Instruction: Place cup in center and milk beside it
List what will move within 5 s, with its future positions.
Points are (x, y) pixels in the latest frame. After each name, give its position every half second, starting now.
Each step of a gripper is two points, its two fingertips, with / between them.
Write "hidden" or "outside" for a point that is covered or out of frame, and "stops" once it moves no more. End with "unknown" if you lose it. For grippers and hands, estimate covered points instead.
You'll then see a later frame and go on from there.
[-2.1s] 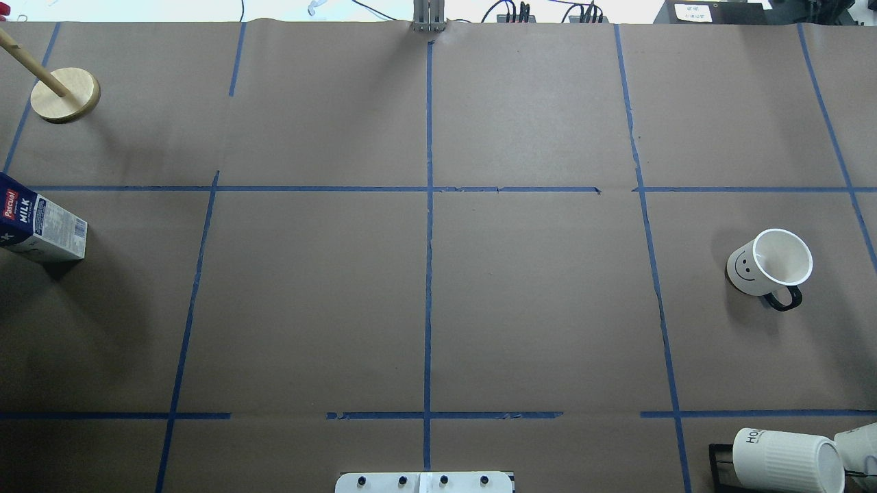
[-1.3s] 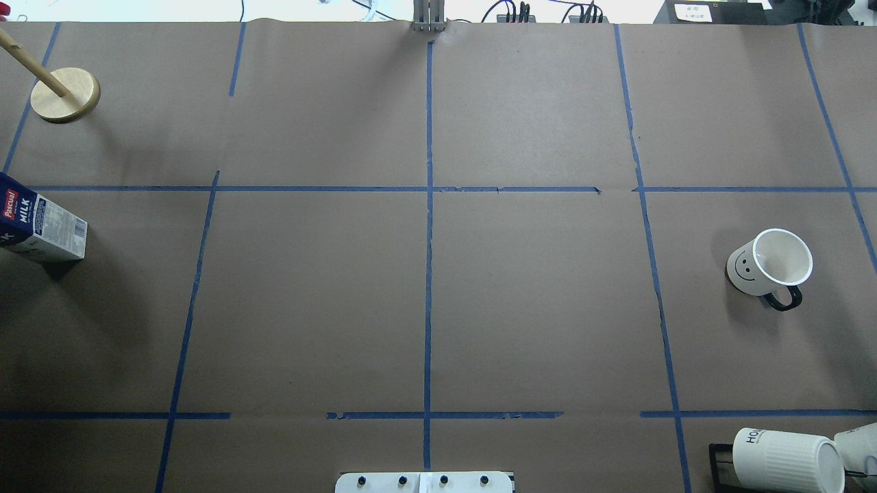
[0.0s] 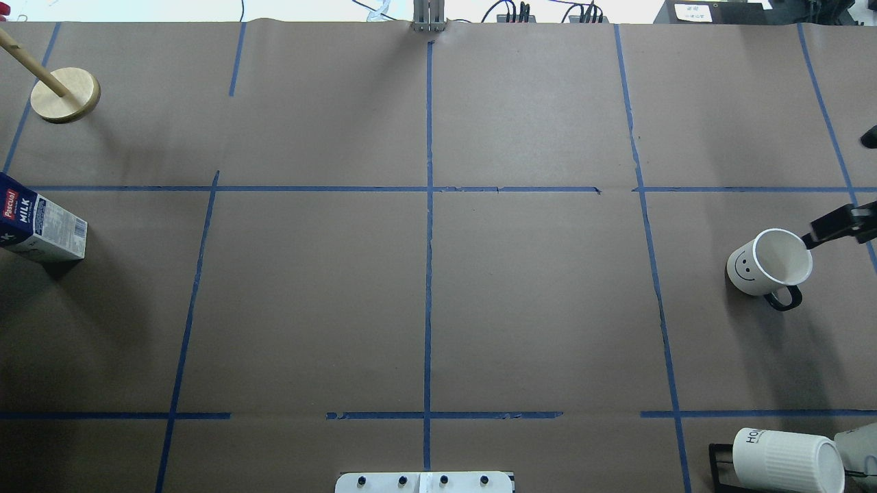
white smiley mug with black handle: (769, 266) (768, 266) (759, 265) (637, 243) (515, 221) (448, 208) (438, 205) stops
robot's left gripper: outside outside outside outside outside outside outside outside outside outside/(34, 179) outside/(43, 199)
robot's right gripper: (807, 244)/(855, 238) (774, 256)/(820, 251) (792, 259)/(799, 259) (721, 229)/(725, 229) (527, 219)/(531, 220) (468, 205)/(471, 206) (456, 205)/(467, 209) (467, 183)/(509, 196) (504, 181)/(554, 195) stops

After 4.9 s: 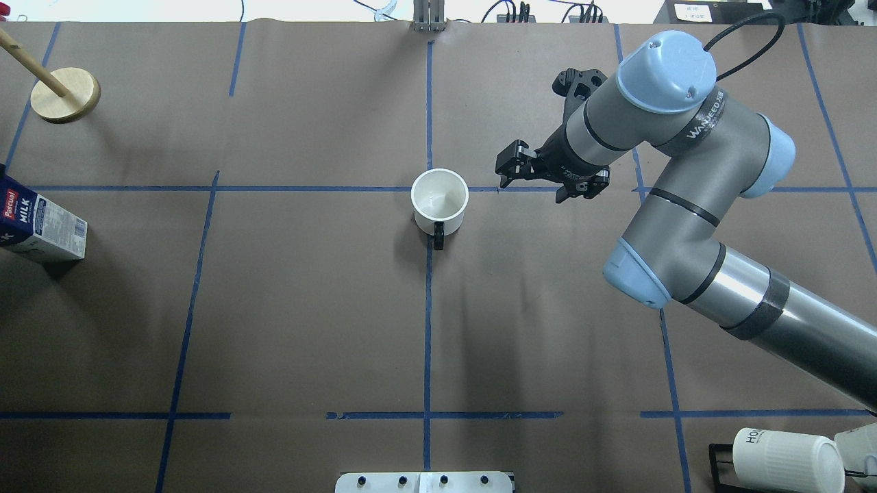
blue and white milk carton: (37, 223) (38, 223) (63, 192) (157, 192) (316, 223) (352, 208) (371, 200) (385, 193) stops
robot's left gripper: outside/(39, 195) (13, 219)/(58, 211) (42, 207)/(64, 204) (150, 176)/(174, 172) (309, 207)/(334, 206) (363, 187)/(387, 186) (369, 186)/(392, 185) (364, 179)/(403, 178) (312, 127)/(374, 122) (177, 120)/(235, 126) outside/(30, 130)
robot's right gripper: (505, 183)/(555, 197) (507, 184)/(557, 198) (541, 183)/(592, 199) (645, 184)/(697, 196) (663, 188)/(714, 199) (666, 190)/(718, 201) (665, 189)/(717, 200) (666, 190)/(717, 201) (666, 192)/(717, 202) (709, 167)/(760, 179) (865, 151)/outside

